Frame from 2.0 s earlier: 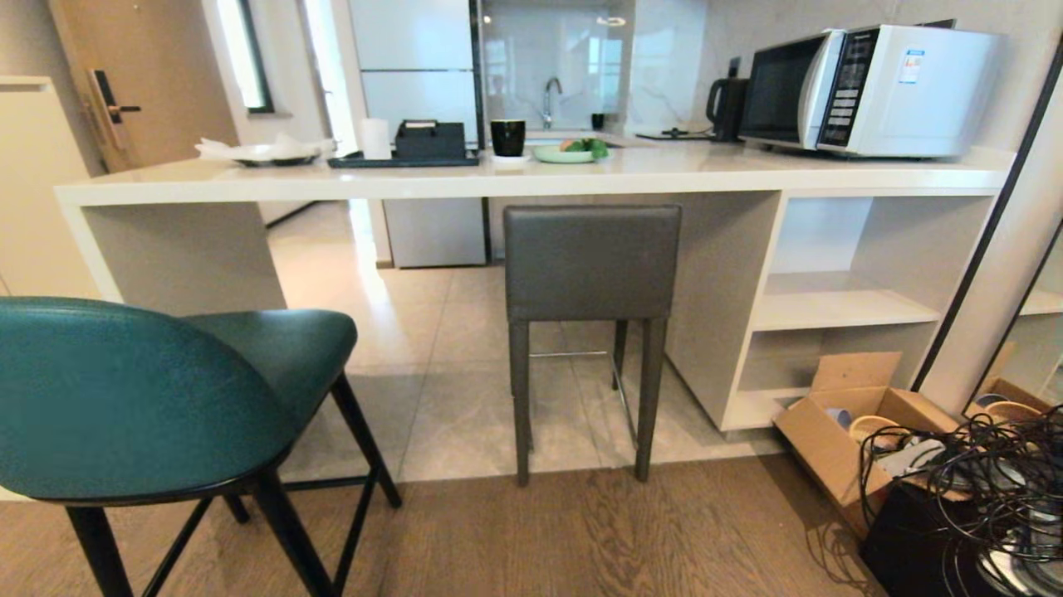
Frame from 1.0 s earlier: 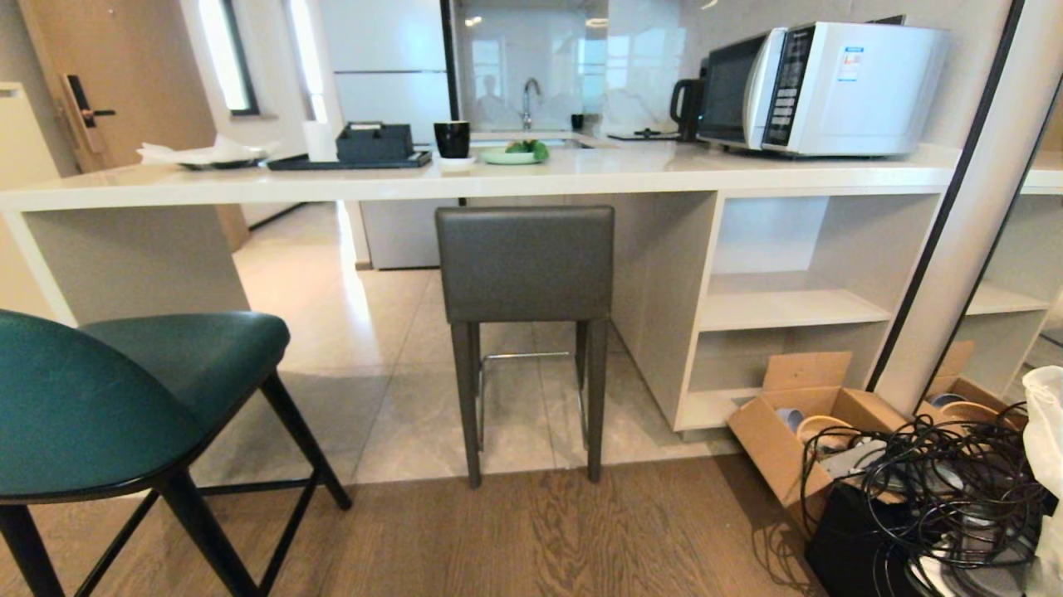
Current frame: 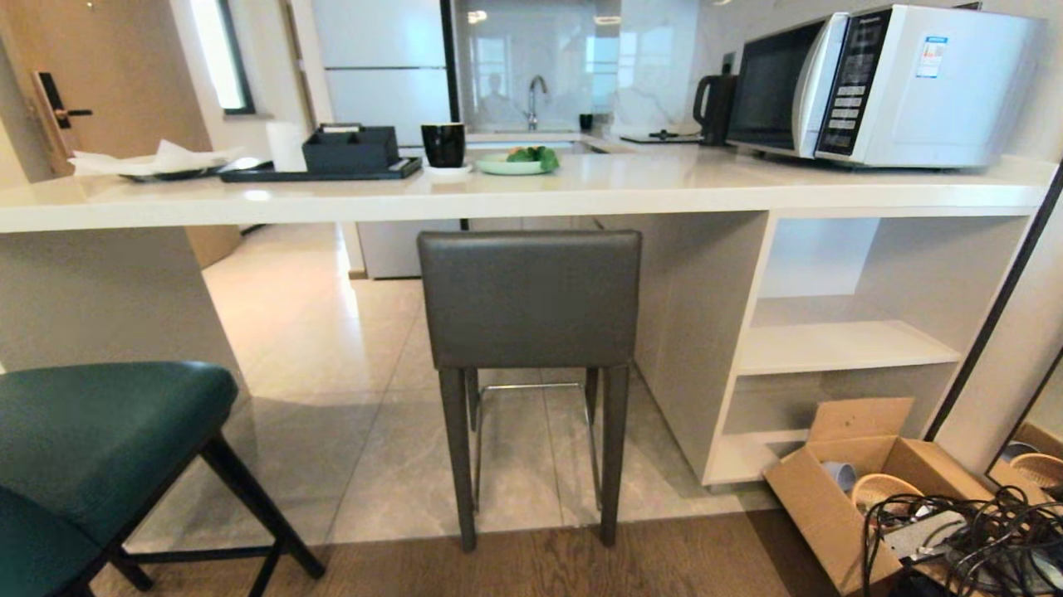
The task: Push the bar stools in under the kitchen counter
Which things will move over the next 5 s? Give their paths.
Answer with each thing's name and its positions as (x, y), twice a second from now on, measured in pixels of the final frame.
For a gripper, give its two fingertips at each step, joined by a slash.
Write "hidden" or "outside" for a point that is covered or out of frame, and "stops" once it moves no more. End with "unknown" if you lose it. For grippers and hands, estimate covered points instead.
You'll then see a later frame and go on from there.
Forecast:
gray leather bar stool: (531, 352) (533, 379) (536, 407) (536, 415) (536, 431) (536, 453) stops
robot's left gripper: outside outside outside outside outside outside outside outside outside (128, 389)/(220, 406) (306, 417)/(351, 456)
robot's right gripper: outside outside outside outside outside outside outside outside outside (919, 463)/(999, 430) (754, 475)/(800, 432)

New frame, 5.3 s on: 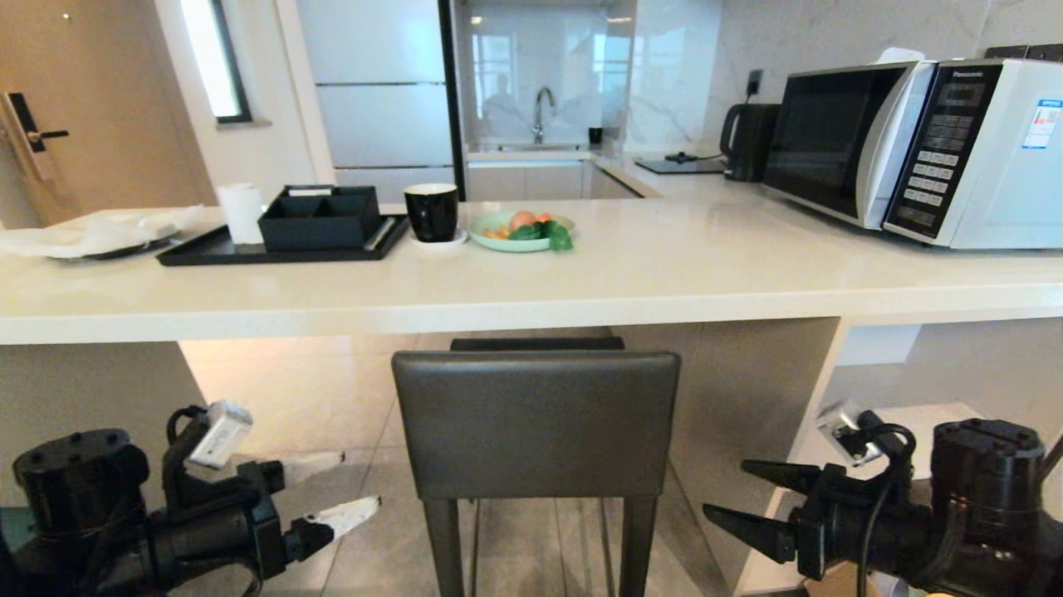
robot's left gripper: (345, 446)/(380, 490) (379, 416)/(411, 451) (384, 416)/(418, 446) (393, 405)/(426, 433) (403, 399)/(433, 428) (412, 392)/(441, 424) (433, 389)/(461, 423) stops
robot's right gripper: (705, 501)/(744, 456) (660, 457)/(698, 425) (649, 430)/(689, 405) (641, 414)/(680, 392) (631, 409)/(667, 386) (625, 409)/(657, 383) (618, 407)/(647, 380) stops

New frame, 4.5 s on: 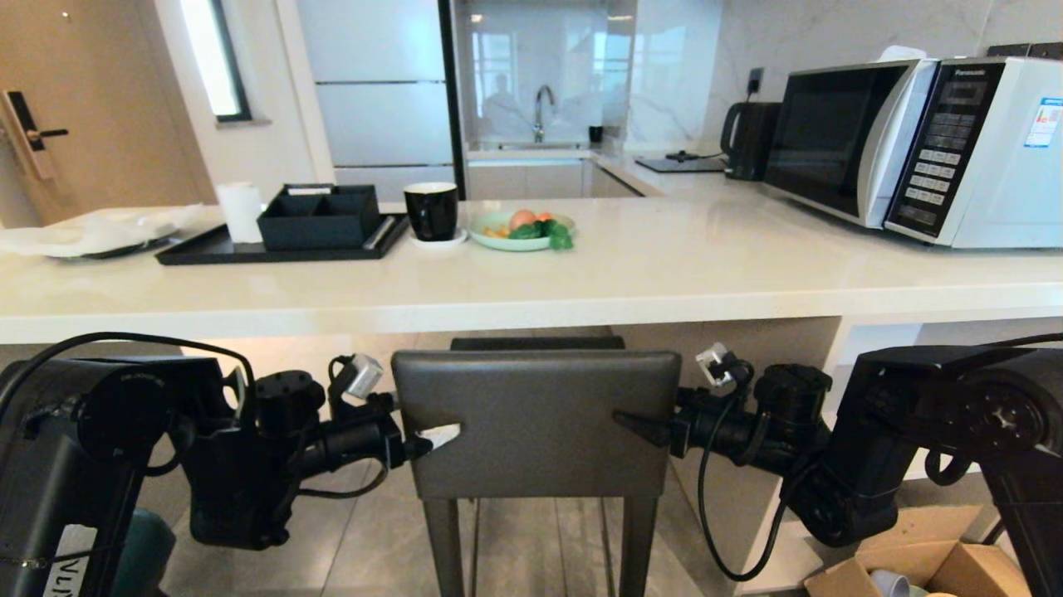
robot's left gripper: (433, 385)/(462, 419) (434, 385)/(463, 420) (438, 384)/(467, 420) (439, 387)/(468, 425) (440, 386)/(469, 424) (441, 386)/(470, 424) (411, 396)/(443, 431) (361, 404)/(396, 434) (287, 343)/(356, 352) (182, 348)/(284, 350) outside/(90, 400)
robot's right gripper: (613, 409)/(642, 381) (611, 410)/(641, 381) (611, 410)/(641, 381) (611, 410)/(641, 381) (611, 409)/(641, 380) (613, 412)/(643, 383) (650, 411)/(680, 387) (694, 411)/(725, 389) (751, 343)/(819, 340) (858, 313)/(961, 313) outside

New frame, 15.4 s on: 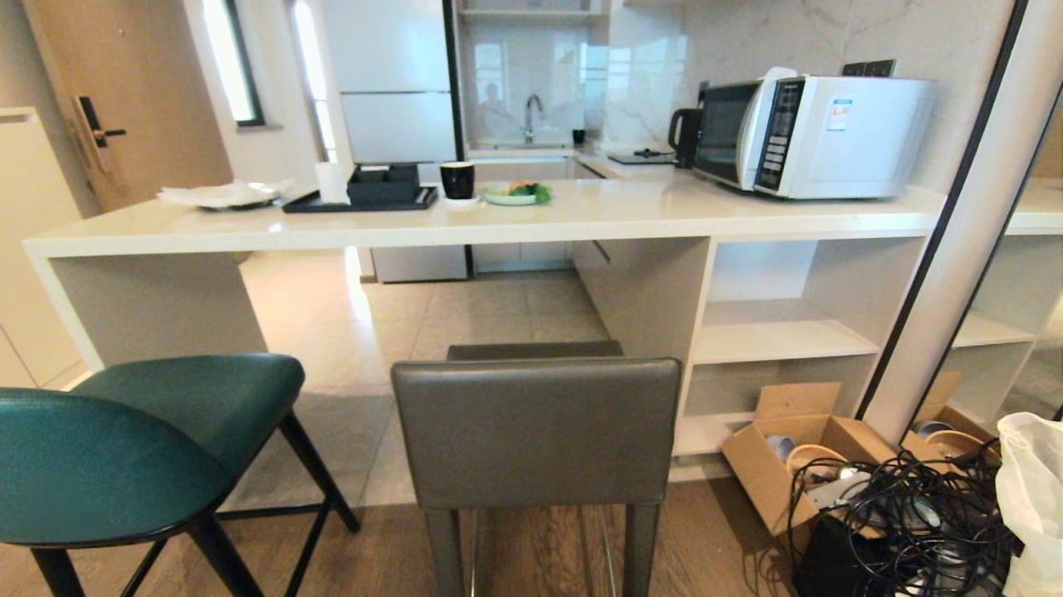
gray leather bar stool: (536, 464) (570, 464) (604, 463) (653, 462) (710, 460) (765, 459) (811, 457) (844, 457) (864, 456) stops
robot's left gripper: outside outside outside outside outside outside outside outside outside outside (38, 543)/(42, 543)

